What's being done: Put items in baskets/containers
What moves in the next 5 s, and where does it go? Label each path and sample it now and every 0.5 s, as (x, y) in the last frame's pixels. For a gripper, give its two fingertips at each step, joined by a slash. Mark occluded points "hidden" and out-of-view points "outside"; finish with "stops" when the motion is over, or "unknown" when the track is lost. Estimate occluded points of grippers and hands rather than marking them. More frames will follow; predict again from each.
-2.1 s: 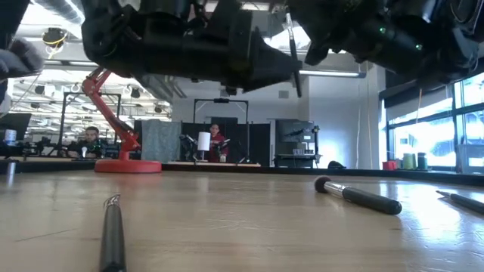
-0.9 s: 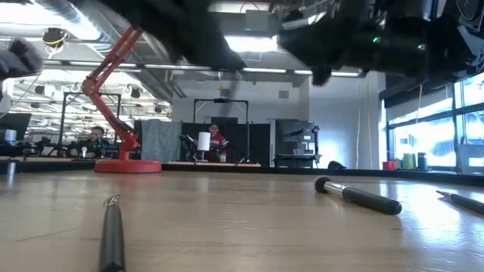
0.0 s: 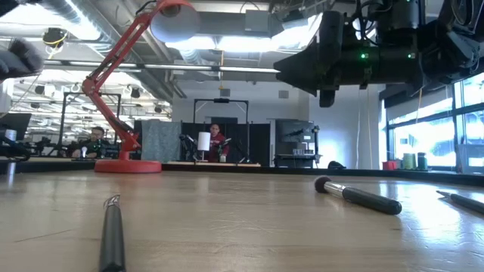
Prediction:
slim black makeup brush: (467, 202) (467, 202) (467, 202) (467, 202) (467, 202) (467, 202) (467, 202) (448, 201) (407, 181) (334, 150) (272, 111)
thick round-headed makeup brush: (357, 196) (357, 196) (357, 196) (357, 196) (357, 196) (357, 196) (357, 196) (357, 196) (291, 193) (250, 189) (244, 189)
robot's left gripper: outside (24, 28)/(21, 24) (40, 44)/(38, 36) (116, 64)/(122, 59) (187, 109)/(192, 109) (198, 163)/(200, 168) (209, 160)/(211, 165) (207, 161)/(210, 165) (215, 157)/(218, 160) (257, 117)/(259, 120) (256, 95)/(256, 107)
robot's right gripper: (273, 67)/(276, 75) (266, 62)/(267, 72) (266, 68)/(267, 78) (260, 101)/(261, 110) (363, 175)/(363, 175) outside/(463, 182) (477, 197)/(440, 192) (473, 214)/(463, 213) (432, 192)/(430, 192) (376, 161)/(375, 163) (304, 115)/(304, 118)

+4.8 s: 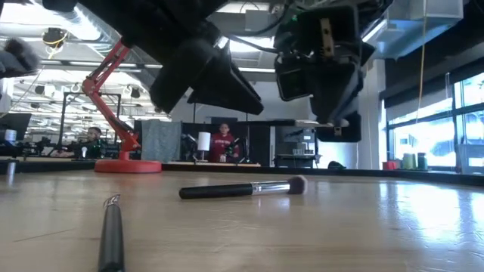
slim black makeup brush: (291, 123) (242, 94) (230, 88) (226, 78) (222, 77) hidden hidden hidden hidden hidden hidden
robot's left gripper: (258, 102)/(259, 109) (250, 87)/(250, 101) (245, 85)/(244, 90) (241, 77)/(240, 85) (239, 78)/(239, 82) (234, 47)/(235, 49) outside outside outside outside outside
robot's right gripper: (320, 125)/(320, 127) (270, 97)/(271, 99) (257, 84)/(258, 88) (255, 76)/(256, 80) (255, 69)/(255, 73) (237, 69)/(238, 80) (256, 94)/(259, 99) (268, 113)/(270, 120) (271, 116)/(273, 123) (265, 105)/(267, 113) (214, 19)/(210, 33)

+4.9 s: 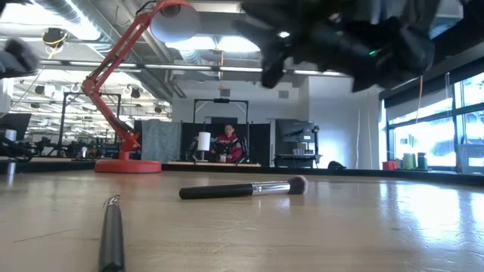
robot's left gripper: outside outside outside outside outside (31, 41)/(27, 26) outside outside (101, 4)/outside (116, 16)/(123, 8) (153, 67)/(162, 64)
robot's right gripper: (238, 10)/(232, 25) outside outside outside outside outside outside (43, 9)/(44, 10) outside/(48, 14) (222, 57)/(224, 70) (408, 111)/(400, 114)

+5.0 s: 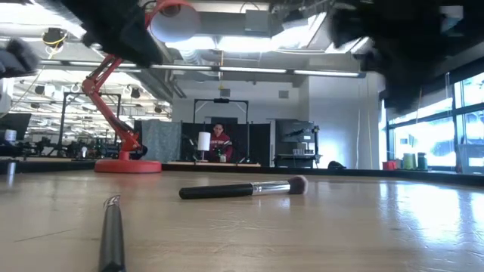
thick round-headed makeup brush: (244, 189) (244, 189) (244, 189) (244, 189) (244, 189) (244, 189) (244, 189) (244, 189) (244, 189) (240, 189) (192, 128)
fine-tipped black makeup brush: hidden hidden hidden hidden (457, 209) (419, 205) (369, 200) stops
robot's left gripper: (153, 67)/(162, 64) (174, 86)/(182, 83) (182, 89)/(188, 89) (183, 90)/(189, 91) (183, 89)/(189, 86) (190, 97)/(197, 93) (269, 99)/(278, 88) (293, 157)/(308, 157) (287, 175)/(301, 171) (289, 183)/(296, 182) (283, 167)/(283, 167)
robot's right gripper: (408, 111)/(400, 114) outside outside outside outside (406, 163)/(406, 163) (361, 151)/(359, 152) (354, 151)/(351, 152) (355, 152)/(352, 153) (355, 152)/(353, 153) (348, 150)/(346, 151)

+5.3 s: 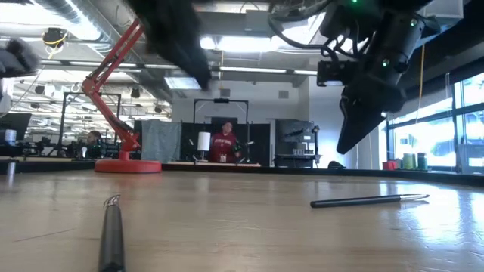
thick round-headed makeup brush: (157, 82) (59, 16) (30, 22) (24, 35) (18, 49) hidden hidden hidden hidden hidden hidden
flat-tipped black makeup brush: (113, 235) (113, 235) (113, 235) (113, 235) (113, 235) (120, 234) (129, 232) (138, 230) (142, 223) (142, 223) (134, 222)
robot's left gripper: (211, 86)/(211, 86) (126, 1)/(126, 1) outside (48, 24)/(48, 23) (36, 44)/(28, 40) (108, 29)/(102, 20) (172, 94)/(150, 85) (142, 197)/(106, 200) (113, 202)/(90, 202) (82, 206)/(42, 204) (73, 186)/(18, 181)
robot's right gripper: (339, 153)/(339, 152) (345, 171)/(344, 169) (331, 165)/(331, 163) (330, 165)/(331, 163) (331, 165)/(331, 164) (321, 150)/(318, 154) (322, 152)/(319, 156) (336, 164)/(333, 165) (336, 164)/(333, 166) (332, 163)/(330, 164) (332, 163)/(330, 164)

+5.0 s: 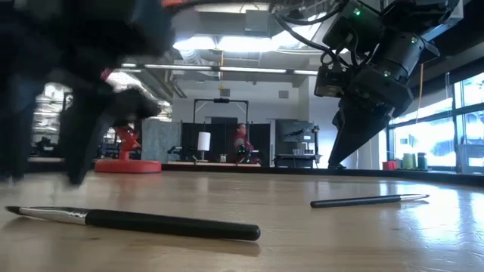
flat-tipped black makeup brush: (134, 222) (134, 222) (132, 225) (113, 154) (88, 43) hidden (188, 29) (187, 41) (204, 50) (221, 59) (231, 65)
robot's left gripper: (73, 186)/(18, 181) (68, 171)/outside (25, 221)/outside (55, 137)/(53, 137) (62, 2)/(59, 1) outside (180, 15)/(178, 16) (181, 10)/(180, 10) (180, 27)/(180, 27) (203, 40)/(201, 40) (226, 35)/(224, 36)
robot's right gripper: (332, 163)/(330, 164) (331, 163)/(329, 164) (327, 160)/(325, 161) (327, 160)/(326, 162) (322, 156)/(321, 158) (316, 153)/(315, 155) (316, 153)/(315, 154) (314, 153)/(313, 153) (267, 53)/(262, 71) (251, 43)/(231, 83) (231, 64)/(222, 95)

